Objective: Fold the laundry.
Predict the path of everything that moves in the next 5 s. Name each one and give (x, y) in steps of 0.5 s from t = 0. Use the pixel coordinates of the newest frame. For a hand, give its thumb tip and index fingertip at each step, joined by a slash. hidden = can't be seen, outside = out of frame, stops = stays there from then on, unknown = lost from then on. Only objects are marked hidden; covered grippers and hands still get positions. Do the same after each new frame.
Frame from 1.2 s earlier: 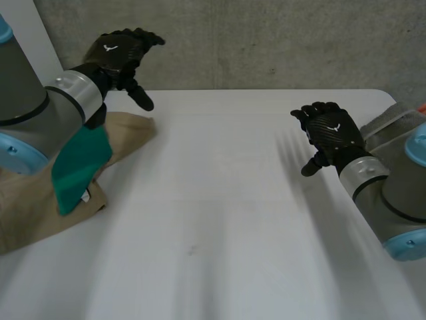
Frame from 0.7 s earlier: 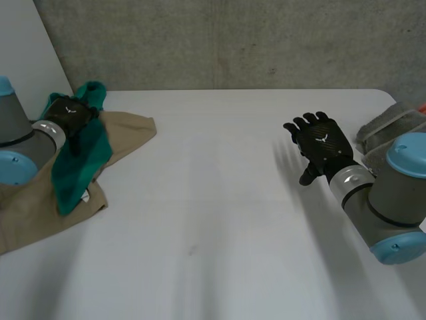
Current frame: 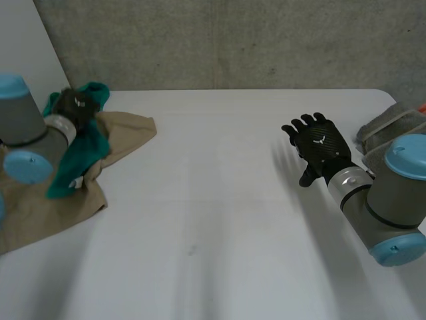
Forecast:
green towel: (77, 138) (96, 138) (98, 139) (118, 94) (191, 133) (232, 188) (238, 191) (230, 134) (212, 90) (217, 150) (220, 186)
left robot hand: (87, 124)/(98, 109) outside (104, 136)/(124, 100) (107, 77)/(123, 57) (181, 99)/(199, 70) (198, 150)/(219, 101) (187, 164)/(209, 114) (198, 128)/(216, 100) (180, 87)/(194, 58) (164, 162)/(180, 127) (154, 194)/(171, 158)
right robot hand: (303, 184)/(284, 127) (311, 177)/(293, 120) (314, 180)/(294, 126) (311, 186)/(289, 133) (323, 172)/(306, 117) (301, 191)/(293, 136) (268, 198)/(263, 153) (276, 136)/(267, 104) (297, 114)/(286, 83) (303, 175)/(290, 139) (306, 206)/(292, 167)

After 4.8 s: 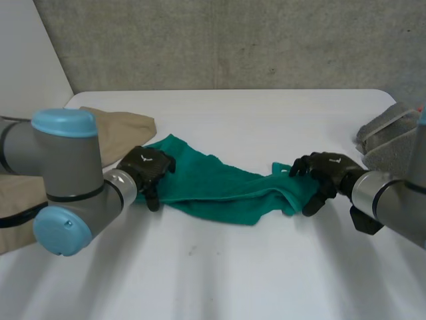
green towel: (220, 187) (221, 185) (222, 183) (220, 178) (210, 163) (212, 163) (217, 133) (200, 35) (230, 146) (238, 158) (218, 45)
left robot hand: (154, 207)/(172, 169) (153, 175)/(169, 143) (151, 143)/(165, 117) (151, 109)/(163, 89) (153, 81)/(164, 59) (136, 95)/(146, 75) (126, 119)/(138, 101) outside (120, 156)/(135, 137) (110, 223)/(136, 203) outside
right robot hand: (307, 212)/(292, 173) (306, 197)/(291, 158) (304, 181)/(289, 142) (310, 181)/(293, 140) (339, 226)/(317, 180) (343, 185)/(332, 162) (341, 127)/(331, 110) outside (341, 163)/(329, 141) (369, 215)/(343, 195) outside

